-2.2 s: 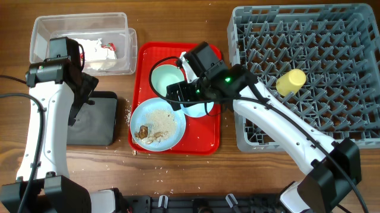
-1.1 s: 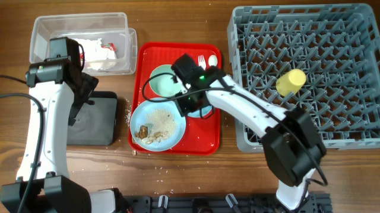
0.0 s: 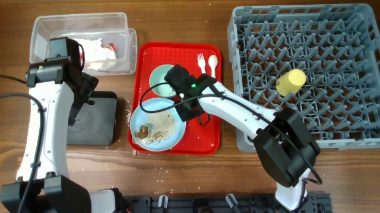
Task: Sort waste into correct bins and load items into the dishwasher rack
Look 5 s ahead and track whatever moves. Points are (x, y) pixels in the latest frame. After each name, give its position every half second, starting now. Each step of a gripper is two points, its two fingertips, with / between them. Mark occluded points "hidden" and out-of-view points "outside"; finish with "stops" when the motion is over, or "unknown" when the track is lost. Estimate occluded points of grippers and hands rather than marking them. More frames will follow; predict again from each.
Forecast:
light blue bowl: (197, 101) (198, 101) (206, 106) (224, 102) (242, 97) (261, 92) (259, 96) (257, 101) (253, 102) (250, 102) (255, 106)
robot's right gripper: (188, 114)/(193, 111) (189, 115)/(191, 114) (191, 115)/(191, 115) (203, 98)/(203, 98) (256, 72)/(256, 72) (262, 85)/(262, 85) (255, 91)/(255, 91) (256, 94)/(256, 94) (255, 91)/(255, 91) (254, 94)/(254, 94) (258, 92)/(258, 93)

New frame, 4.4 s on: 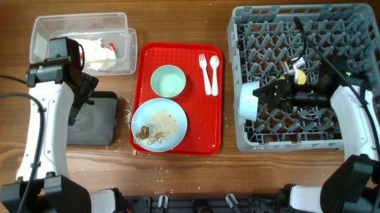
light blue bowl: (249, 101) (254, 105) (260, 111) (263, 116) (264, 118) (267, 120) stops
robot's right gripper: (254, 94)/(254, 94) (256, 92)/(256, 93) (271, 101)/(273, 103) (287, 89)/(292, 92) (262, 112)/(265, 113) (280, 118)/(285, 119) (228, 67)/(252, 71) (157, 52)/(179, 47) (139, 83)/(156, 76) (147, 84)/(159, 80) (149, 88)/(158, 85)

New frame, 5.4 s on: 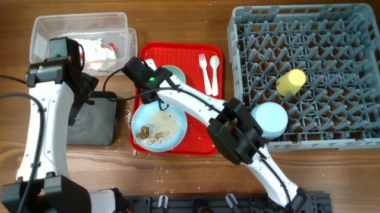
pale green bowl: (168, 81) (181, 55) (319, 64) (301, 89) (294, 98) (303, 98) (313, 104) (320, 119) stops
robot's right gripper: (153, 92)/(156, 91) (171, 63)/(172, 63) (305, 50)/(306, 50) (300, 80)/(300, 80) (294, 87)/(294, 87) (310, 88)/(310, 88) (317, 87)/(316, 91) (349, 83)/(357, 104) (320, 104)/(320, 105) (328, 110)/(328, 110) (334, 100)/(335, 100)

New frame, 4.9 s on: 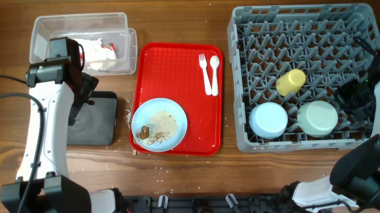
white plastic fork: (205, 75) (205, 75) (205, 75) (205, 75) (207, 75) (259, 40) (271, 43) (274, 52) (276, 57) stops
robot's right gripper: (340, 109)/(340, 109) (233, 51)/(256, 54) (191, 60)/(209, 59) (198, 73)/(210, 71) (206, 75)/(208, 74) (263, 24)/(265, 24) (277, 25)/(284, 25) (244, 39)/(256, 38) (205, 67)/(219, 67) (203, 78)/(217, 78) (205, 76)/(207, 76)

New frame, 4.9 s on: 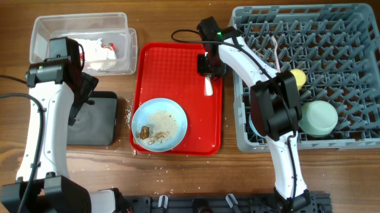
white plastic spoon: (208, 75) (207, 71) (207, 70) (207, 70) (216, 67) (251, 52) (270, 43) (268, 43) stops
robot's left gripper: (69, 117)/(86, 90) (69, 117)/(86, 90) (69, 117)/(86, 90) (69, 117)/(86, 90) (69, 117)/(86, 90) (69, 117)/(86, 90) (69, 117)/(86, 90) (69, 117)/(86, 90) (97, 110)/(113, 83) (174, 116)/(198, 109) (180, 122)/(187, 120)
robot's right gripper: (205, 76)/(208, 76) (220, 55)/(220, 55) (207, 45)/(215, 47) (205, 73)/(213, 76) (214, 67)/(215, 68) (284, 29)/(286, 29) (271, 42)/(286, 44) (315, 30)/(339, 53) (328, 35)/(350, 60) stops

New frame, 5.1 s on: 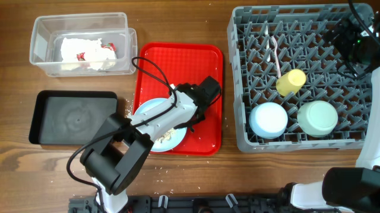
light blue plate: (159, 125) (159, 125) (158, 127) (152, 130) (148, 127) (132, 112) (97, 97) (76, 99) (61, 101) (52, 99) (61, 102)
red tray: (178, 99) (178, 99) (176, 101) (172, 105) stops
rice and food scraps: (157, 128) (157, 128) (156, 130) (150, 134) (146, 133) (130, 119) (96, 108) (79, 117) (68, 130) stops
robot's left gripper: (181, 122)/(187, 120) (185, 123)/(188, 122) (183, 123)/(183, 123) (176, 126)/(176, 126) (176, 120)/(176, 120) (162, 105)/(162, 105) (117, 78)/(117, 78) (81, 74)/(81, 74) (52, 78)/(52, 78) (39, 82)/(39, 82) (46, 87)/(46, 87)

